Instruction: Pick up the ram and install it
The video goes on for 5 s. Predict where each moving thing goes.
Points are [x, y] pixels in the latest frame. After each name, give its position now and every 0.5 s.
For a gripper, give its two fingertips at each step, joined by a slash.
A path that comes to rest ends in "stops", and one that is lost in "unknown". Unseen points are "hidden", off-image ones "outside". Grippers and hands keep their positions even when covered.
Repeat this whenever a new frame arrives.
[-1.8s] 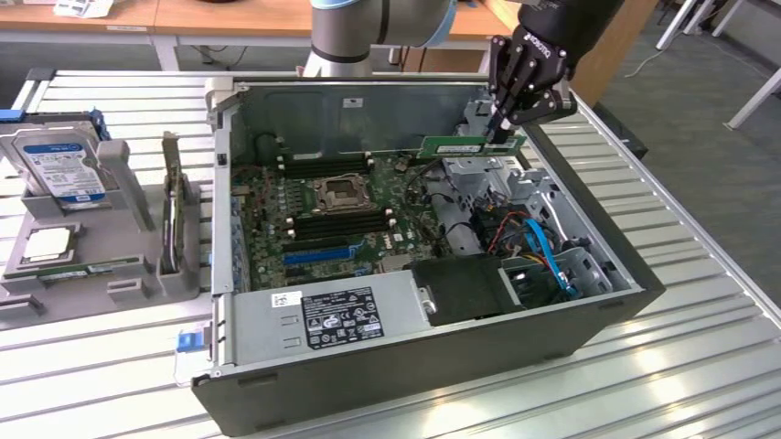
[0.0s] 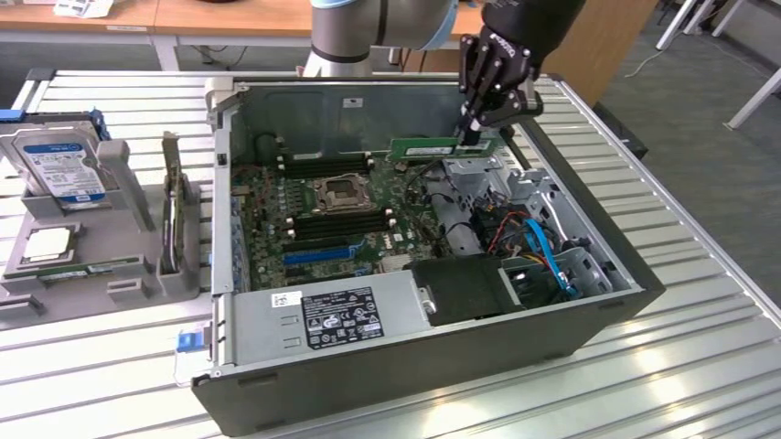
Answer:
green RAM stick: [444, 149] [430, 149] [417, 150] [403, 150] [397, 150] [394, 151] [391, 152] [387, 152] [384, 152] stops
black robot gripper: [470, 144]/[466, 138] [457, 145]/[454, 138] [445, 145]/[442, 139] [432, 146]/[430, 139] [426, 147]/[424, 139] [422, 147]/[420, 140] [418, 147]/[416, 140] [414, 147]/[412, 140] [410, 148]/[408, 140] [407, 148]/[405, 140] [404, 148]/[402, 140]

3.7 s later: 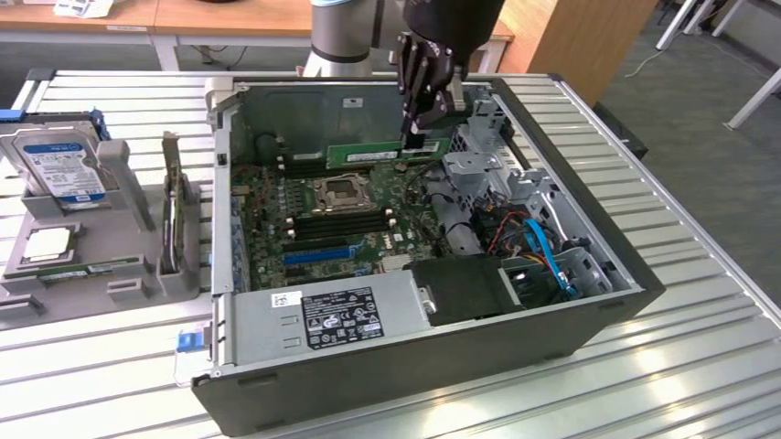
green RAM stick: [386, 152] [383, 152] [380, 152] [377, 152] [373, 148] [370, 143] [366, 138] [363, 134] [360, 133] stops
black robot gripper: [412, 148]/[410, 140] [409, 148]/[407, 140] [406, 148]/[404, 140] [402, 148]/[401, 140] [398, 143]/[397, 136] [395, 138]/[393, 131] [390, 133]/[389, 126] [387, 130]/[386, 122] [385, 128]/[383, 120] stops

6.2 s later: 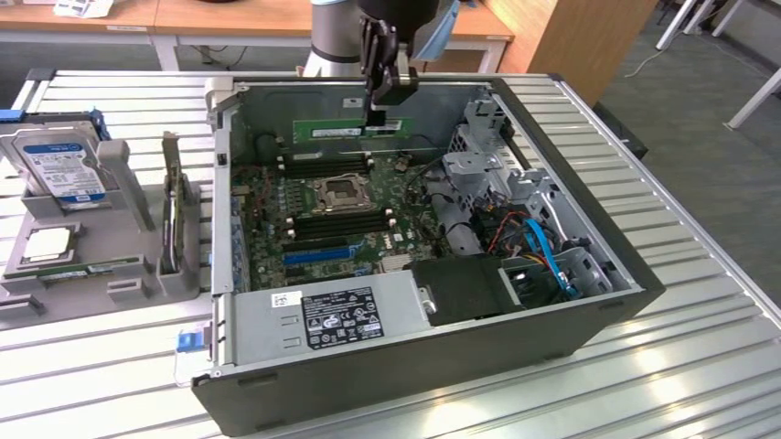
green RAM stick: [350, 130] [350, 136] [349, 141] [348, 141] [348, 140] [347, 139] [346, 140] [345, 144] stops
black robot gripper: [375, 126]/[373, 118] [374, 131]/[373, 124] [373, 137]/[372, 129] [372, 136]/[371, 129] [371, 135]/[369, 128] [369, 135]/[368, 127] [369, 136]/[367, 128] [368, 140]/[367, 132] stops

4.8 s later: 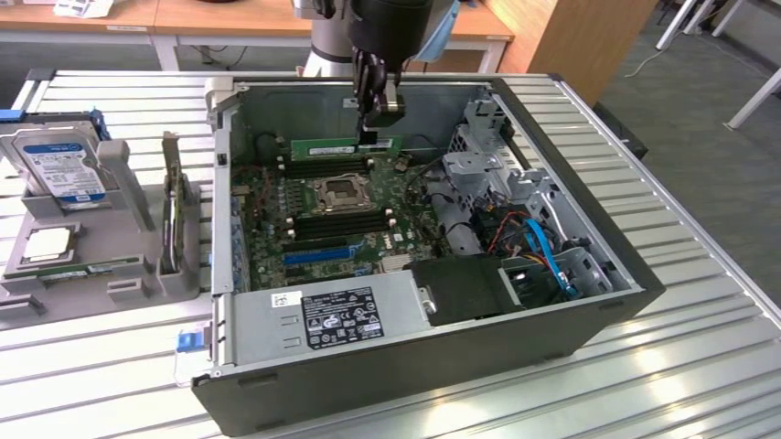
green RAM stick: [345, 149] [345, 149] [345, 150] [345, 152] [344, 156] [344, 160] [343, 164] [343, 169] [342, 173] [342, 176] [341, 179]
black robot gripper: [367, 144]/[366, 137] [367, 144]/[366, 137] [367, 145]/[366, 138] [367, 147]/[366, 140] [366, 152]/[365, 144] [366, 156]/[365, 149] [365, 161]/[364, 153] [365, 165]/[364, 158] [364, 169]/[363, 162] [364, 172]/[362, 165] [363, 175]/[361, 168]

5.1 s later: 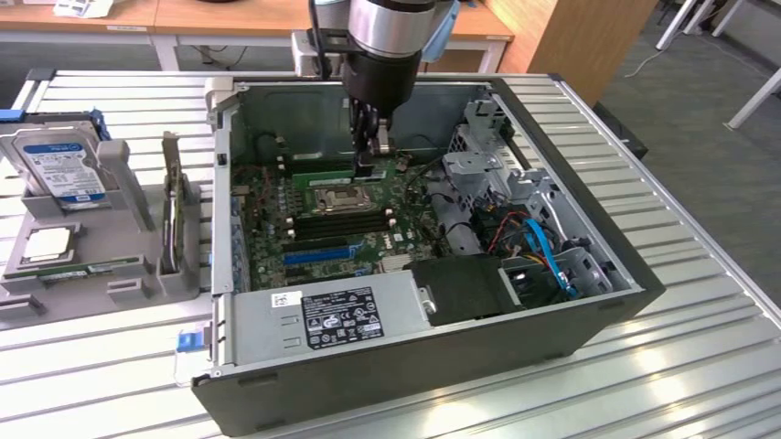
green RAM stick: [340, 179] [340, 182] [340, 185] [340, 188] [340, 191] [340, 193] [340, 196] [340, 198] stops
black robot gripper: [362, 176]/[361, 168] [362, 179]/[361, 171] [362, 182]/[360, 174] [361, 185]/[360, 177] [361, 187]/[360, 180] [360, 190]/[359, 182] [360, 192]/[359, 185] [360, 195]/[359, 187] stops

